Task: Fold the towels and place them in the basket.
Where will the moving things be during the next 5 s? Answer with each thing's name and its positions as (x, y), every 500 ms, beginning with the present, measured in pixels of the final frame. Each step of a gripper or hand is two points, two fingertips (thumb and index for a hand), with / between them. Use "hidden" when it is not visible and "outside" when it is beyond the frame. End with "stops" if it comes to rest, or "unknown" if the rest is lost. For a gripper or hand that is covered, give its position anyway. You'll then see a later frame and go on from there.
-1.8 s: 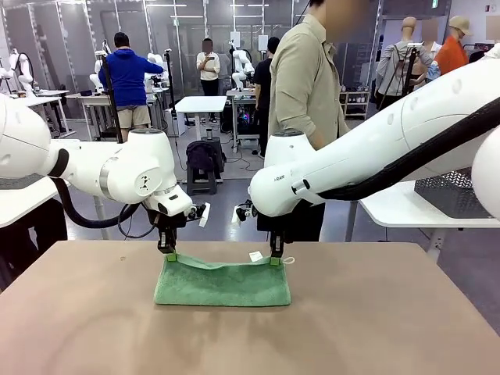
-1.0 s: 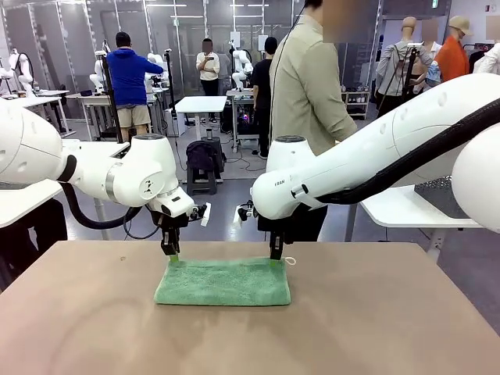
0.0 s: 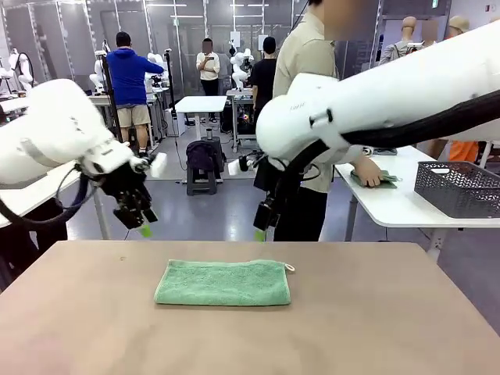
hand on the left: (380, 178)/(378, 186) (388, 185)/(387, 194) (396, 193)/(396, 202) (401, 197)/(402, 206) outside outside outside (356, 166)/(359, 172) (354, 139)/(356, 146) (351, 156)/(355, 163) (357, 161)/(360, 167)
hand on the right: outside outside outside outside outside (344, 140)/(344, 146) (345, 123)/(346, 129) (346, 105)/(349, 111) (342, 126)/(347, 131) (338, 137)/(343, 139) (340, 135)/(345, 137)
robot's left gripper: (149, 236)/(155, 222) (124, 247)/(133, 232) (113, 254)/(123, 239) stops
robot's right gripper: (271, 226)/(258, 239) (298, 242)/(274, 243) (291, 236)/(268, 238) (296, 246)/(270, 246) (297, 267)/(270, 263) (296, 283)/(269, 277) (295, 283)/(269, 276) (289, 287)/(268, 282) (291, 287)/(270, 282) (283, 288)/(277, 287) (281, 287)/(279, 287)

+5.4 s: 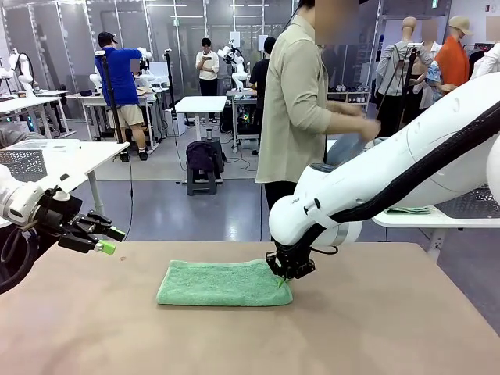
green towel: (225, 284) (241, 282) (238, 284) (229, 284) (219, 284) stops
hand on the left: (377, 125)/(378, 131) (395, 112)/(398, 117) outside outside outside outside (398, 180)/(396, 185) outside outside outside outside
hand on the right: (360, 110)/(364, 116) (374, 98)/(378, 105) outside outside outside outside outside outside outside outside outside
robot's right gripper: (282, 287)/(281, 286) (296, 268)/(295, 267) (280, 252)/(279, 252) (232, 266)/(230, 266) (202, 268)/(201, 268) (204, 270)/(191, 270) (208, 263)/(185, 262) (248, 242)/(222, 239) (277, 239)/(251, 233) stops

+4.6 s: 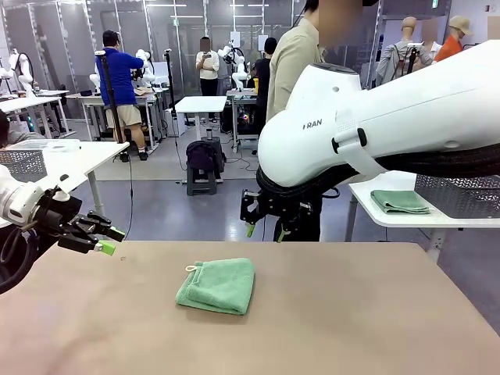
green towel: (217, 287) (217, 287) (217, 287) (217, 287) (217, 287) (217, 287) (217, 287) (217, 286) (218, 286) (223, 285) (231, 283)
robot's right gripper: (276, 240)/(249, 233) (276, 240)/(250, 233) (275, 251)/(249, 243) (263, 278)/(241, 266) (259, 295)/(238, 283) (258, 290)/(238, 280) (253, 290)/(237, 282) (243, 284)/(243, 284) (245, 286)/(243, 285) (245, 286)/(243, 285) (254, 281)/(253, 281)

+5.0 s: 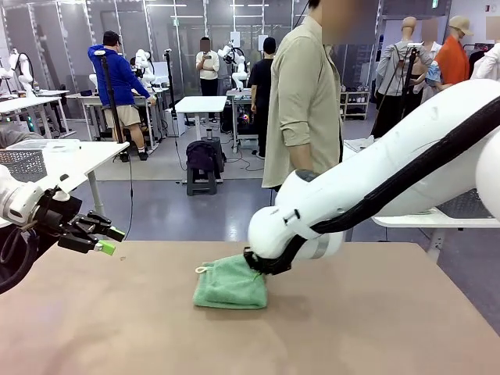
green towel: (231, 283) (308, 264) (362, 261) (377, 261) (388, 261) stops
white towel: (361, 146) (361, 146) (361, 146) (361, 146) (361, 146) (365, 140) (380, 109) (315, 143) (262, 172) (257, 186) (253, 200)
hand on the left: outside outside (339, 209)/(337, 219) (333, 206)/(329, 214) (327, 200)/(320, 206) (322, 186)/(311, 192) (323, 180)/(316, 187) (295, 155)/(290, 162) (271, 136)/(267, 143) (258, 144)/(256, 150) (246, 153)/(244, 158)
hand on the right: outside outside outside outside (352, 143)/(358, 142) (363, 139)/(371, 136) (372, 95)/(377, 90) (321, 114)/(324, 115) (279, 133)/(280, 140) (275, 150)/(275, 157) (272, 167)/(270, 175)
robot's right gripper: (254, 281)/(253, 281) (325, 258)/(323, 258) (384, 256)/(382, 256) (413, 253)/(404, 253) (420, 249)/(399, 250) (440, 217)/(412, 218) (467, 202)/(431, 199) stops

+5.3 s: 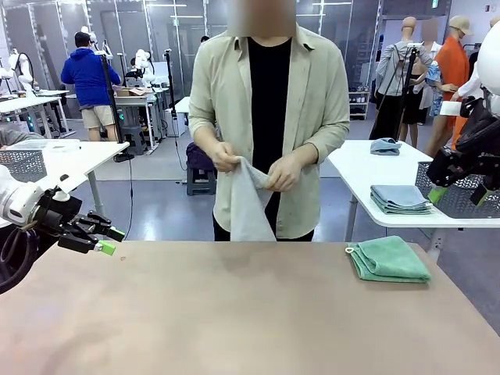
white towel: (250, 208) (242, 215) (234, 223) (231, 247) (230, 283) (229, 311) stops
hand on the left: (238, 158)/(237, 162) (207, 155)/(206, 161) (175, 153)/(174, 160) (169, 177)/(168, 186) (179, 219)/(177, 229) (187, 252)/(185, 264) (189, 250)/(186, 262) (222, 234)/(219, 243) (251, 221)/(249, 229) (269, 214)/(266, 223) outside
hand on the right: (270, 177)/(266, 186) (281, 165)/(280, 174) (292, 154)/(294, 162) (294, 178)/(298, 184) (290, 225)/(296, 228) (286, 262)/(294, 262) (281, 252)/(290, 262) (303, 229)/(312, 234) outside outside outside
robot's left gripper: (113, 253)/(123, 240) (113, 253)/(123, 240) (113, 253)/(123, 240) (113, 253)/(123, 240) (113, 253)/(123, 240) (113, 253)/(123, 240) (113, 253)/(123, 240) (121, 238)/(130, 224) (133, 244)/(143, 228) (151, 265)/(156, 247) (158, 295)/(161, 275)
robot's right gripper: (470, 205)/(433, 201) (470, 205)/(433, 201) (470, 205)/(433, 201) (470, 205)/(433, 201) (470, 205)/(433, 201) (470, 205)/(433, 201) (470, 205)/(433, 201) (445, 187)/(414, 193) (362, 213)/(352, 235) (309, 250)/(310, 277) (295, 263)/(299, 290)

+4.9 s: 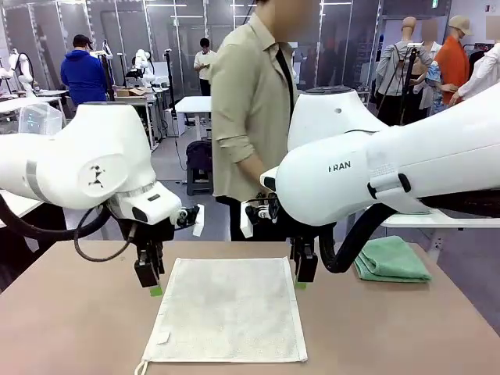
hand on the left: outside outside outside outside outside (330, 171)/(327, 179) (357, 147)/(357, 155) (378, 132)/(377, 142) (385, 136)/(383, 145) (377, 149)/(374, 157) (376, 148)/(372, 156)
hand on the right: outside outside outside outside outside (367, 141)/(374, 138) outside outside (355, 127)/(361, 125) (348, 133)/(353, 130) (348, 134)/(353, 132)
robot's left gripper: (157, 293)/(161, 273) (159, 294)/(164, 272) (160, 294)/(165, 271) (159, 296)/(164, 273) (148, 331)/(155, 306) (150, 367)/(158, 339) outside/(158, 348) outside/(158, 349) (149, 371)/(159, 344) (153, 368)/(163, 342) (155, 367)/(163, 343)
robot's right gripper: (295, 261)/(298, 288) (297, 270)/(302, 297) (298, 272)/(302, 299) (298, 275)/(302, 303) (294, 306)/(298, 336) (296, 325)/(299, 356) (295, 339)/(296, 370) (295, 345)/outside stops

